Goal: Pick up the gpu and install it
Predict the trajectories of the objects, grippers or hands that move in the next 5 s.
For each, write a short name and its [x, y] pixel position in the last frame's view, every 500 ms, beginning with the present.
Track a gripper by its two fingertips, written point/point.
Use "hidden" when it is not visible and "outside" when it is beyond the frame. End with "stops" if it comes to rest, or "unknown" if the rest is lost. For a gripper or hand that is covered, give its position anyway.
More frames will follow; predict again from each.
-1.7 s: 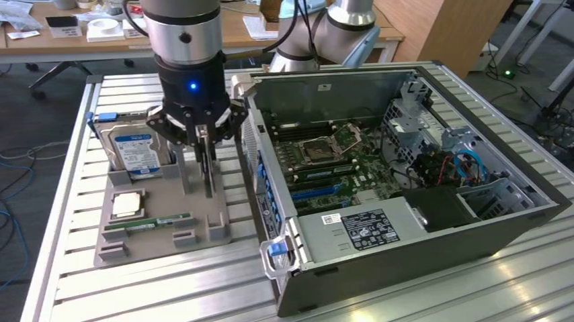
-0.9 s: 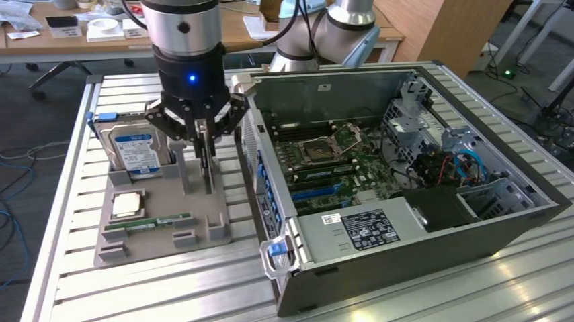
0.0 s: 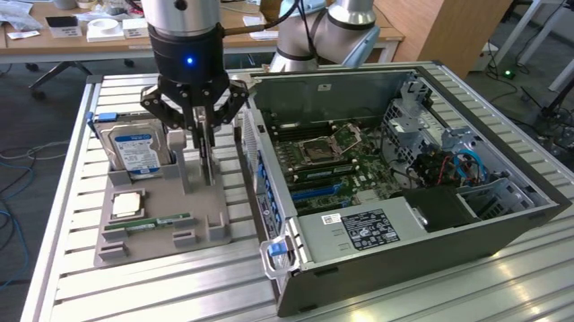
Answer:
graphics card with black cooler: [204, 146] [203, 137] [201, 129] [201, 121] [200, 113] [199, 106] [198, 98] [197, 94] [197, 94] [201, 93] [207, 92]
gripper: [210, 143]/[199, 144] [209, 135]/[198, 136] [208, 128]/[197, 129] [208, 120]/[196, 121] [207, 112]/[194, 113] [206, 103]/[193, 104] [205, 99]/[192, 100] [205, 99]/[192, 100] [205, 99]/[192, 100] [208, 99]/[195, 100] [214, 98]/[201, 99]

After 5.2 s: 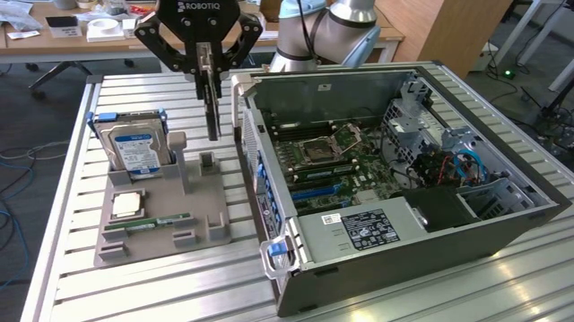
graphics card with black cooler: [210, 92] [218, 91] [228, 90] [240, 89] [251, 88] [262, 88] [272, 87] [283, 86] [292, 85] [302, 84] [311, 84]
gripper: [216, 98]/[203, 99] [224, 97]/[211, 98] [232, 96]/[220, 96] [243, 94]/[231, 95] [254, 93]/[242, 94] [264, 92]/[252, 93] [274, 91]/[262, 92] [283, 90]/[272, 91] [292, 89]/[281, 90] [302, 88]/[291, 89] [310, 87]/[300, 88]

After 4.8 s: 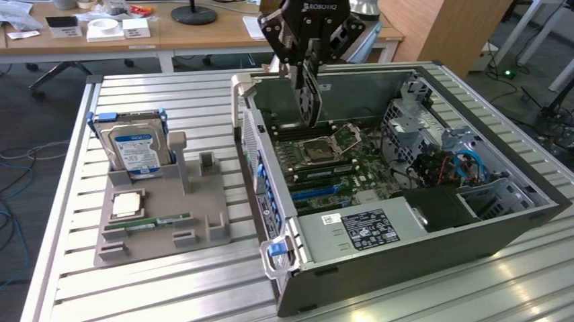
graphics card with black cooler: [308, 84] [315, 83] [323, 83] [331, 82] [339, 81] [347, 80] [353, 80] [360, 79] [368, 79] [372, 78] [376, 78]
gripper: [307, 87]/[296, 88] [316, 86]/[305, 87] [323, 86]/[313, 86] [331, 85]/[321, 85] [338, 84]/[328, 85] [346, 83]/[336, 84] [354, 83]/[344, 83] [362, 82]/[352, 83] [369, 82]/[360, 82] [376, 81]/[367, 82] [381, 81]/[372, 81]

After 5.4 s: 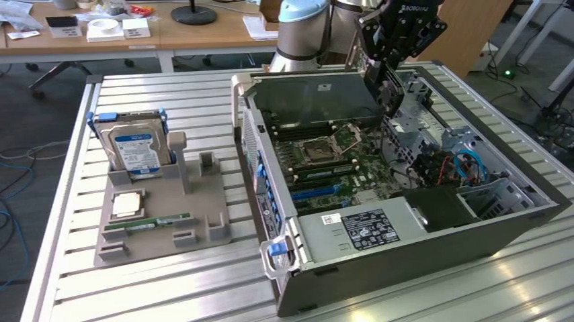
graphics card with black cooler: [379, 78] [382, 78] [384, 77] [386, 77] [392, 77] [399, 76] [403, 76] stops
gripper: [382, 81]/[372, 81] [382, 81]/[373, 81] [384, 80]/[375, 81] [388, 80]/[379, 81] [395, 80]/[386, 80] [401, 79]/[392, 79] [404, 79]/[395, 79] [404, 79]/[395, 79] [404, 79]/[395, 79] [406, 79]/[397, 79] [411, 78]/[402, 79]

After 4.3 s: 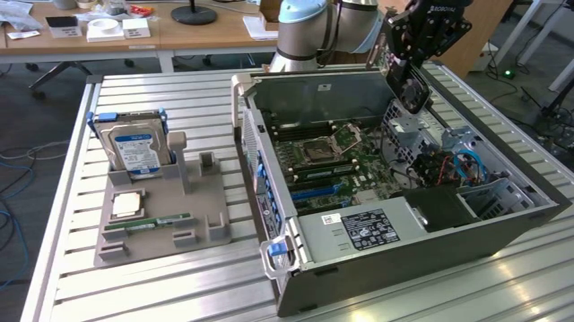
gripper: [405, 79]/[396, 79] [409, 78]/[400, 79] [412, 78]/[403, 79] [414, 78]/[405, 79] [413, 81]/[405, 82] [411, 86]/[403, 86] stops

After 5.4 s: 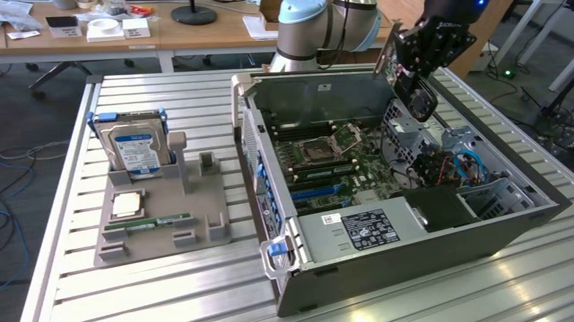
graphics card with black cooler: [409, 84] [407, 84] [406, 84] [404, 84] [403, 84] [401, 84] [400, 85] [398, 85] stops

